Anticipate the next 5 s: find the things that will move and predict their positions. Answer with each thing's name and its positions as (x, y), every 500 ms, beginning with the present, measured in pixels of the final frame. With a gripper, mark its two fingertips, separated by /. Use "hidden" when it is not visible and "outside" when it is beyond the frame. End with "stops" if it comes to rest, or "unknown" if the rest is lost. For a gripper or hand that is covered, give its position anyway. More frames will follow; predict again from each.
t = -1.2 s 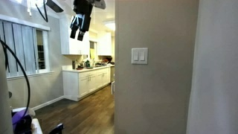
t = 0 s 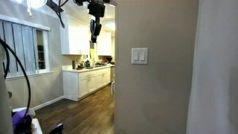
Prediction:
gripper: (94, 43)/(93, 41) (115, 43)/(115, 43) (128, 45)/(128, 45) (131, 49)/(131, 49) (134, 52)/(134, 52) (136, 57)/(136, 57) (138, 58)/(138, 58) (138, 58)/(138, 58) (133, 60)/(133, 60) (134, 60)/(134, 60) (136, 59)/(136, 59)

